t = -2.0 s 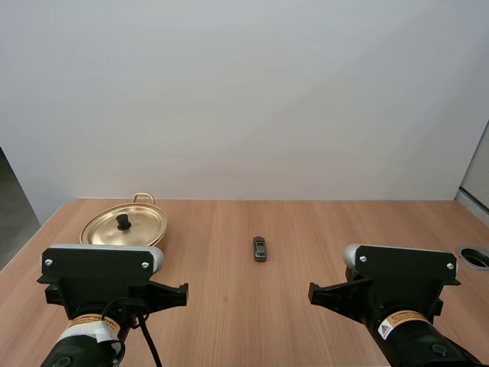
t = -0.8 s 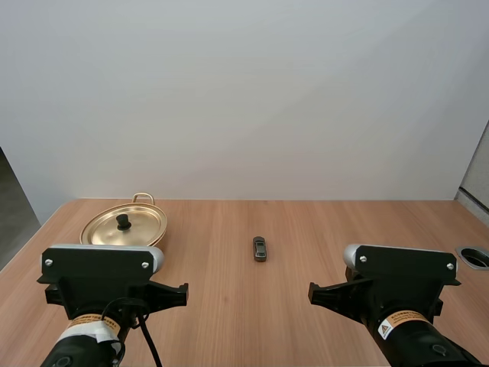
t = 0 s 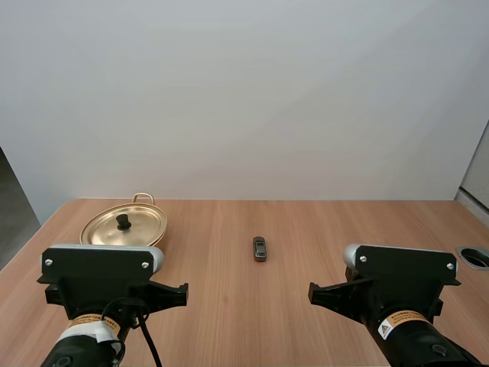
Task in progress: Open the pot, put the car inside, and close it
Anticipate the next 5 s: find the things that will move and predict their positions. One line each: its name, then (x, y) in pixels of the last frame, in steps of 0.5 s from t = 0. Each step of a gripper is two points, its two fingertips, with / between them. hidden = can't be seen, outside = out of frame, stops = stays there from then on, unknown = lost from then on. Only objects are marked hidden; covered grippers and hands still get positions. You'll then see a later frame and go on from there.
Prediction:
robot's left gripper: (143, 261)/(143, 261) (143, 261)/(143, 261) (143, 261)/(143, 261) (143, 261)/(143, 261) (143, 261)/(143, 261) (143, 261)/(143, 261) (136, 247)/(136, 247) (103, 145)/(103, 145) (69, 120)/(69, 120) (117, 182)/(117, 182) (91, 177)/(117, 181)
robot's right gripper: (355, 272)/(355, 272) (355, 272)/(355, 272) (355, 272)/(355, 272) (355, 272)/(355, 272) (355, 272)/(355, 272) (354, 272)/(354, 272) (360, 253)/(360, 253) (356, 174)/(356, 174) (370, 109)/(370, 109) (335, 117)/(335, 117) (273, 186)/(305, 179)

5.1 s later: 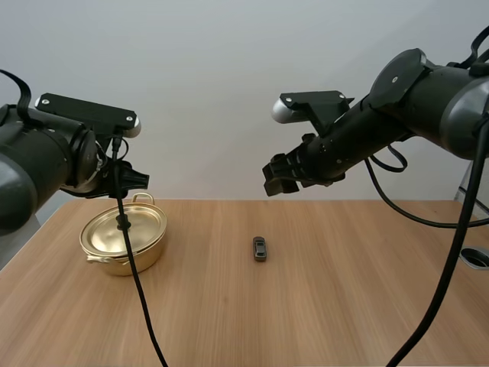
gold pot lid with black knob: (124, 229) (124, 229) (124, 229) (124, 229) (124, 229) (122, 230) (104, 201) (77, 168) (52, 148) (44, 152) (43, 158)
robot's left gripper: (80, 175)/(123, 182) (88, 189)/(132, 195) (104, 206)/(143, 213) (102, 212)/(139, 217) (105, 208)/(141, 213) (119, 221)/(134, 223) (114, 200)/(128, 201) (58, 123)/(78, 125) (35, 116)/(62, 117) (22, 122)/(52, 123) (23, 129)/(53, 130)
robot's right gripper: (269, 188)/(304, 180) (255, 176)/(291, 174) (256, 187)/(291, 183) (256, 187)/(291, 183) (256, 187)/(291, 183) (255, 187)/(291, 183) (255, 186)/(291, 183) (252, 202)/(284, 199) (255, 226)/(284, 223) (255, 242)/(282, 239) (244, 254)/(269, 250)

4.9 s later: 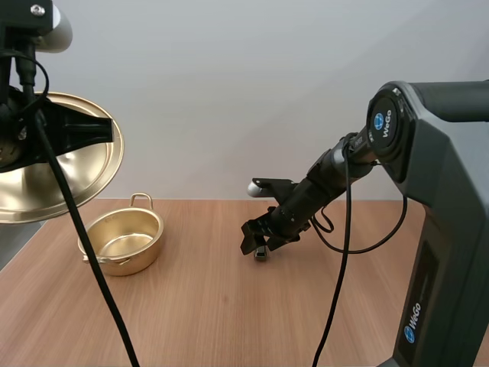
gold pot lid with black knob: (43, 158) (46, 158) (29, 154) (13, 151) (0, 149) (0, 149) (0, 149) (0, 149) (0, 149) (0, 149) (0, 178)
small dark gray toy car: (260, 248) (258, 249) (246, 234) (226, 219) (175, 210) (150, 206) (120, 220) (115, 226) (117, 221) (125, 242) (123, 242)
robot's left gripper: (23, 128)/(53, 129) (25, 127)/(55, 129) (29, 128)/(59, 129) outside/(18, 108) outside outside outside outside outside outside outside
robot's right gripper: (245, 251)/(271, 248) (248, 264)/(273, 259) (255, 268)/(266, 267) (232, 219)/(242, 217) (179, 222)/(190, 217) (150, 220)/(160, 211) (130, 234)/(140, 227) (118, 240)/(128, 231) (121, 231)/(132, 222) (119, 239)/(140, 219) (139, 171)/(166, 157)

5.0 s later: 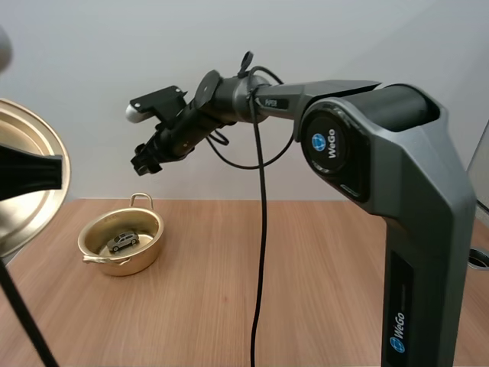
gold pot lid with black knob: (0, 178) (74, 201) (102, 201) (113, 217) (118, 225) (120, 228) stops
robot's left gripper: outside (75, 184)/(96, 185) (101, 178)/(118, 180) (114, 198)/(128, 200) (119, 214)/(132, 215) (121, 220)/(135, 221) (116, 216)/(139, 219) (110, 208)/(143, 215) (98, 154)/(134, 164) (98, 171)/(133, 180) (101, 200)/(137, 203)
robot's right gripper: (139, 171)/(166, 157) (231, 116)/(259, 110) (289, 118)/(322, 117) (285, 72)/(331, 67) (285, 62)/(334, 56) stops

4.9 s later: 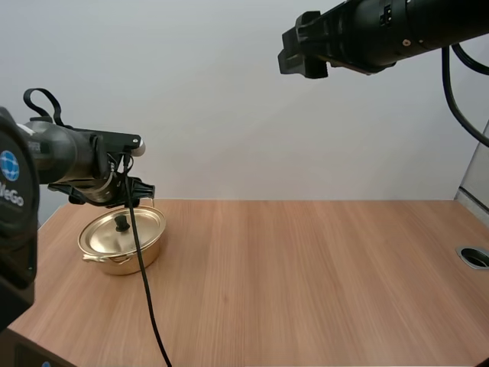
robot's left gripper: (101, 196)/(137, 200) (104, 212)/(140, 213) (111, 216)/(138, 217) (119, 217)/(133, 218) (116, 204)/(131, 204) (117, 200)/(131, 201) (120, 213)/(134, 213) (120, 214)/(134, 214) (109, 209)/(144, 213) (107, 182)/(129, 187) (98, 111)/(98, 112)
robot's right gripper: (284, 61)/(334, 56) (283, 59)/(333, 56) (283, 58)/(333, 54) (283, 58)/(333, 54) (283, 58)/(333, 54) (283, 58)/(333, 54) (283, 58)/(333, 54) (283, 58)/(333, 54) (280, 55)/(330, 52) (288, 62)/(338, 56) (321, 103)/(323, 103)

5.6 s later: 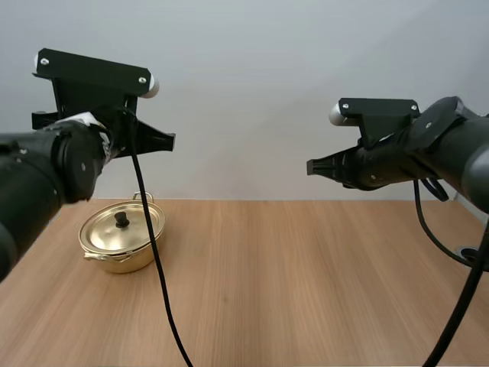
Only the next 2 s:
robot's left gripper: (131, 121)/(132, 121) (136, 151)/(136, 151) (147, 225)/(147, 225) (150, 264)/(150, 264) (150, 263)/(150, 263)
robot's right gripper: (343, 174)/(343, 174) (328, 185)/(328, 185) (351, 224)/(351, 224) (345, 245)/(345, 245) (342, 262)/(342, 262)

